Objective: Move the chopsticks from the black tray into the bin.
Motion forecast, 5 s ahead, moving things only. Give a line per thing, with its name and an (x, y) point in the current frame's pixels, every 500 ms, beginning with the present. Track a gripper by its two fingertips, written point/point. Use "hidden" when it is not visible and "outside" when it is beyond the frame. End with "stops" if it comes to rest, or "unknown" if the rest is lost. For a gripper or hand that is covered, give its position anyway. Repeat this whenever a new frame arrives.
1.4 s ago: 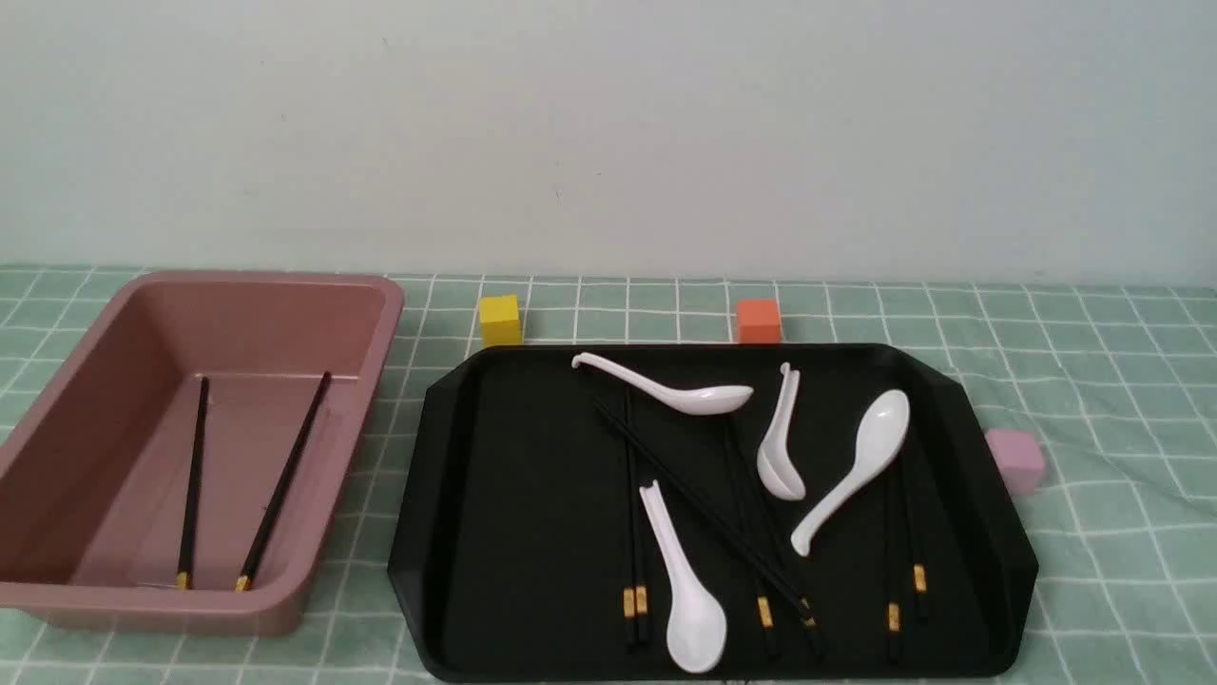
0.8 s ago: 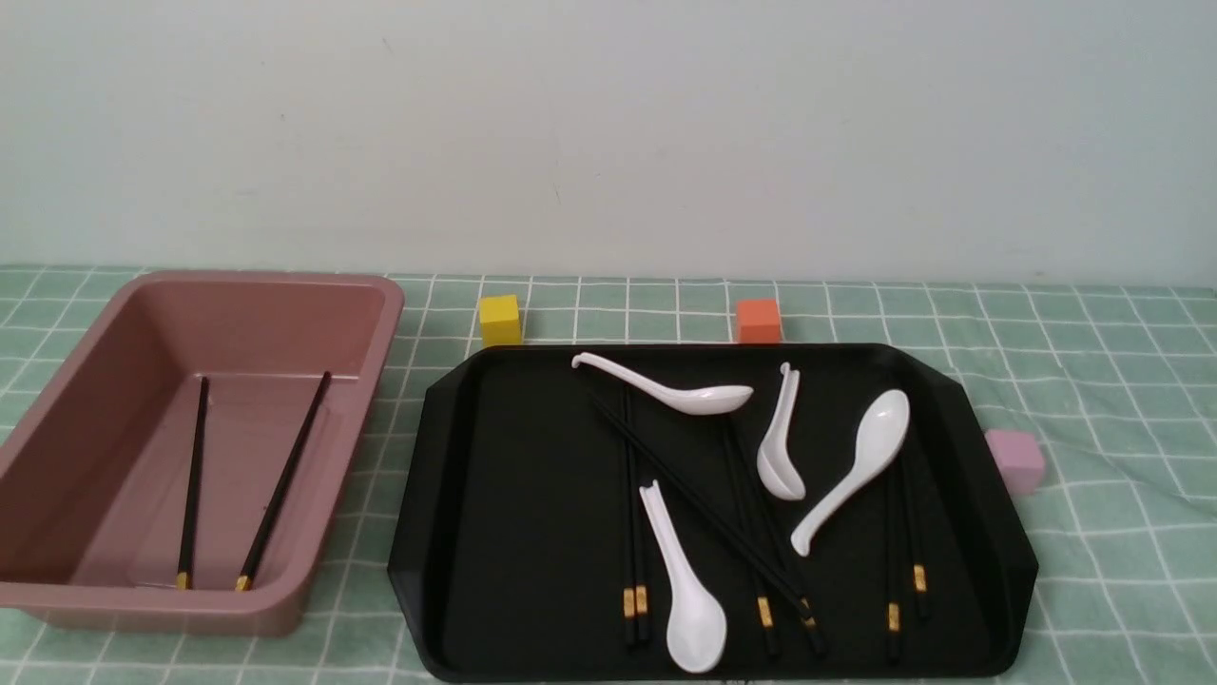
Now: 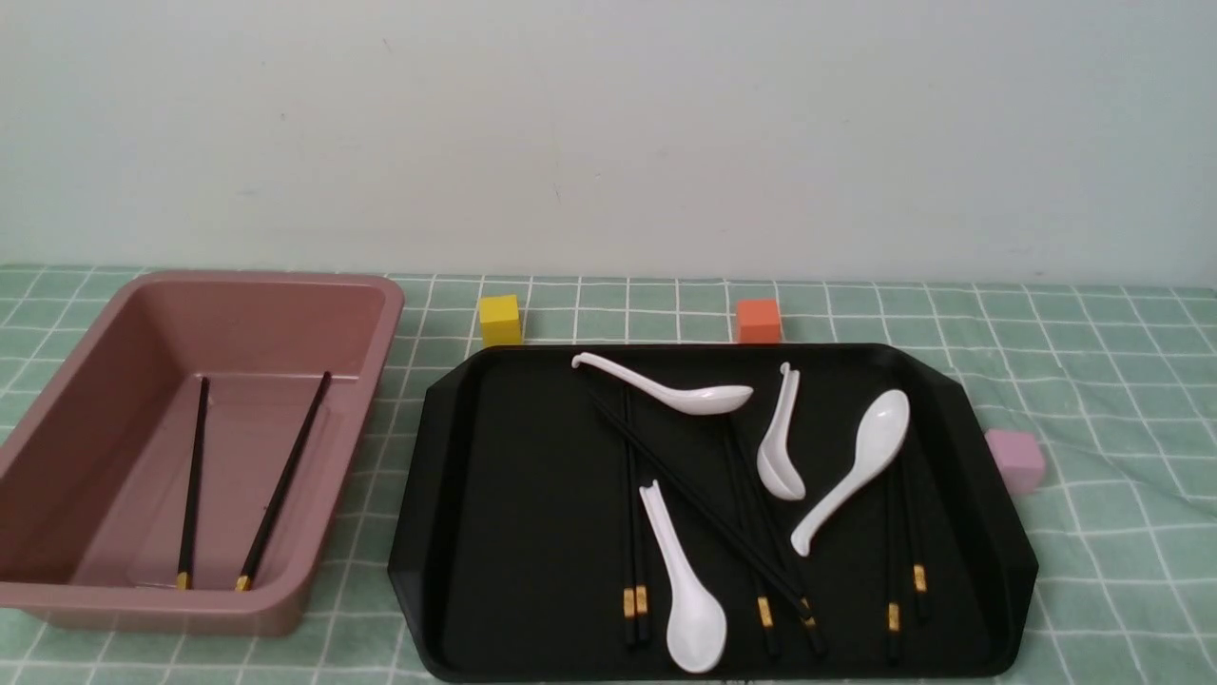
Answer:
black chopstick with gold band: (629, 514) (629, 514) (629, 514) (629, 514) (629, 514) (629, 514) (629, 514) (629, 514) (629, 514) (588, 510) (416, 459)
black chopstick with gold band: (637, 512) (637, 512) (637, 512) (637, 512) (637, 512) (637, 512) (637, 512) (637, 512) (637, 512) (597, 508) (426, 457)
robot's left gripper: outside outside outside outside (226, 597)/(226, 597) (461, 623)/(461, 623) (606, 582)/(636, 575) (602, 559)/(661, 550) (600, 587)/(656, 587) (584, 587)/(605, 589) (237, 396)/(264, 392)

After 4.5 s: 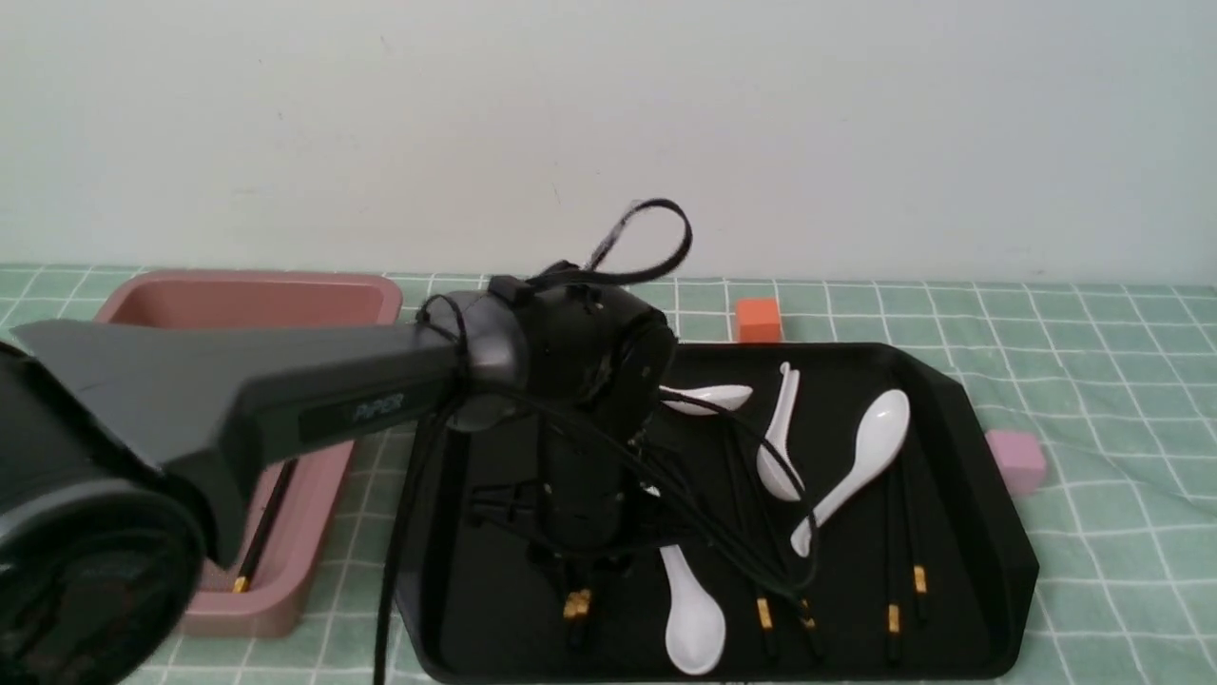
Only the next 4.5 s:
black chopstick with gold band: (588, 510) (416, 459) (245, 408) (184, 409) (195, 443) (207, 477) stops
black chopstick with gold band: (597, 508) (426, 457) (255, 405) (201, 405) (224, 440) (248, 474) stops
robot's left gripper: (584, 587)/(605, 589) (237, 396)/(264, 392) (159, 483)/(184, 477) (166, 502)/(196, 496) (76, 495)/(89, 492) (43, 610)/(43, 610) outside outside stops

